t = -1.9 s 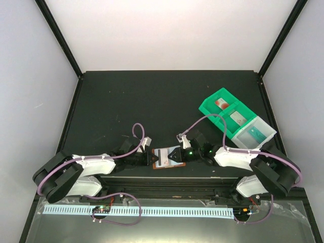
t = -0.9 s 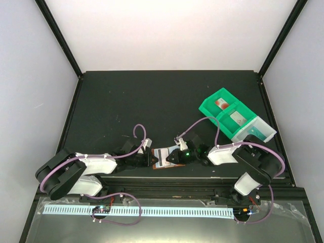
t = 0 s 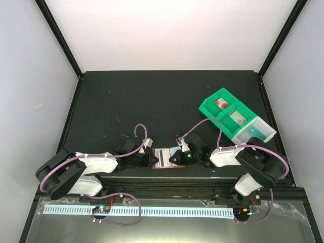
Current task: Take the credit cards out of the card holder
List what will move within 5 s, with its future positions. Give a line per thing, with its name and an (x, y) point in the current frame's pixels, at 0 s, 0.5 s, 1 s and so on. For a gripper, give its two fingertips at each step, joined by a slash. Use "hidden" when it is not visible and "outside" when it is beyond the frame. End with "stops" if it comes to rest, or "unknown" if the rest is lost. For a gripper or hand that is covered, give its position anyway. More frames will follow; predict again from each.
white floral credit card: (164, 157) (165, 158) (166, 158) (167, 158) (166, 157) (167, 156) (169, 149) (172, 142) (172, 141) (169, 147) (168, 151)
left gripper: (159, 159)/(159, 161) (159, 159)/(159, 161) (159, 159)/(159, 161) (158, 158)/(158, 160) (157, 158)/(157, 160) (157, 158)/(157, 160) (160, 153)/(160, 155) (164, 147)/(163, 149) (164, 145)/(164, 147) (163, 145)/(163, 148) (163, 146)/(162, 150)
right gripper: (169, 159)/(169, 161) (170, 160)/(170, 161) (171, 160)/(171, 161) (171, 159)/(171, 161) (169, 159)/(169, 161) (171, 157)/(171, 160) (173, 151)/(174, 155) (176, 145)/(178, 150) (176, 144)/(178, 151) (172, 149)/(174, 157) (169, 150)/(172, 159)

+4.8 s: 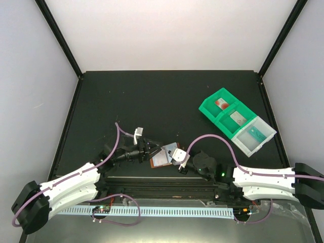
white floral credit card: (168, 151) (168, 150) (169, 149) (169, 148) (169, 148) (169, 146) (185, 126) (204, 111) (220, 114) (235, 116) (239, 117)
left gripper: (163, 146)/(162, 149) (163, 147)/(163, 150) (164, 149)/(164, 151) (164, 150)/(164, 151) (163, 149)/(163, 151) (163, 149)/(163, 151) (162, 149)/(162, 151) (161, 150)/(161, 152) (159, 149)/(159, 151) (157, 148)/(157, 151) (156, 148)/(156, 150)
right gripper: (169, 151)/(172, 161) (170, 147)/(172, 154) (172, 142)/(173, 147) (174, 141)/(174, 144) (175, 144)/(175, 147) (176, 145)/(176, 147) (191, 126)/(191, 128) (208, 111)/(209, 113) (221, 110)/(222, 113) (233, 110)/(235, 113) (236, 108)/(238, 112)

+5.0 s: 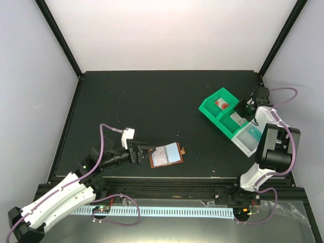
right gripper: (235, 108)/(237, 112) (236, 108)/(238, 112) (237, 107)/(241, 114) (227, 110)/(231, 117) (216, 112)/(219, 120) (202, 127)/(204, 133) (184, 142)/(185, 146) (171, 151)/(171, 153) (165, 155)/(165, 157) stops

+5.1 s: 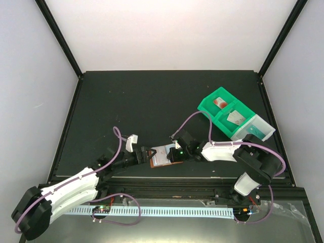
white floral credit card: (159, 157) (159, 157) (159, 157) (160, 156) (161, 155) (162, 153) (168, 154) stops
left gripper: (156, 150)/(156, 152) (159, 150)/(159, 152) (161, 150)/(161, 152) (163, 149)/(163, 151) (165, 148)/(166, 150) (167, 147)/(168, 149) (169, 138)/(169, 142) (169, 135)/(168, 143) (170, 141)/(170, 148) (168, 147)/(168, 151) (166, 153)/(167, 155)
right gripper: (167, 156)/(167, 158) (166, 156)/(166, 158) (165, 156)/(166, 158) (166, 155)/(167, 157) (168, 153)/(169, 155) (171, 151)/(171, 153) (182, 147)/(184, 153) (188, 147)/(190, 155) (186, 148)/(187, 155) (179, 147)/(180, 152) (172, 146)/(174, 149)

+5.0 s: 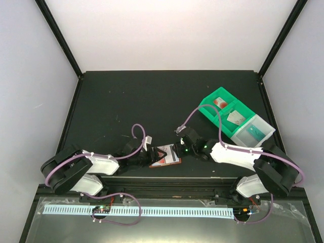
white floral credit card: (170, 154) (169, 154) (169, 154) (167, 154) (161, 153) (157, 145) (163, 138) (170, 135) (171, 137) (171, 134) (168, 133)
left gripper: (166, 153)/(167, 155) (166, 153)/(166, 155) (167, 153)/(168, 155) (165, 154)/(165, 156) (158, 153)/(158, 155) (154, 146)/(155, 148) (160, 141)/(160, 143) (166, 137)/(166, 139) (167, 139)/(168, 140) (168, 138)/(168, 140) (162, 140)/(167, 144)
right gripper: (172, 146)/(174, 149) (175, 152)/(176, 155) (179, 153)/(180, 156) (180, 153)/(180, 156) (179, 152)/(180, 155) (178, 142)/(179, 149) (173, 134)/(176, 140) (176, 130)/(177, 135) (173, 131)/(177, 137) (173, 133)/(171, 137) (174, 136)/(173, 139)

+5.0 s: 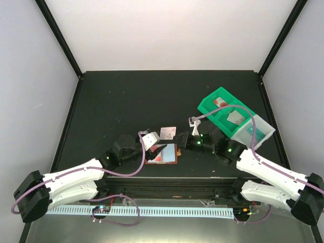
white floral credit card: (168, 133) (176, 131) (200, 118) (225, 114) (233, 117) (233, 118) (235, 117) (236, 118) stops
left gripper: (161, 140)/(167, 145) (166, 143)/(166, 146) (164, 147)/(164, 149) (163, 150)/(163, 152) (162, 151)/(163, 154) (162, 152)/(163, 154) (162, 153)/(162, 155) (161, 152)/(161, 154) (159, 152)/(160, 154) stops
right gripper: (174, 137)/(174, 139) (182, 135)/(182, 137) (204, 123)/(205, 125) (225, 119)/(226, 121) (232, 120)/(233, 122) (233, 121)/(234, 122) (234, 120)/(235, 121) (236, 118)/(236, 121) (236, 116)/(237, 121) (231, 119)/(232, 125) (214, 130)/(215, 137)

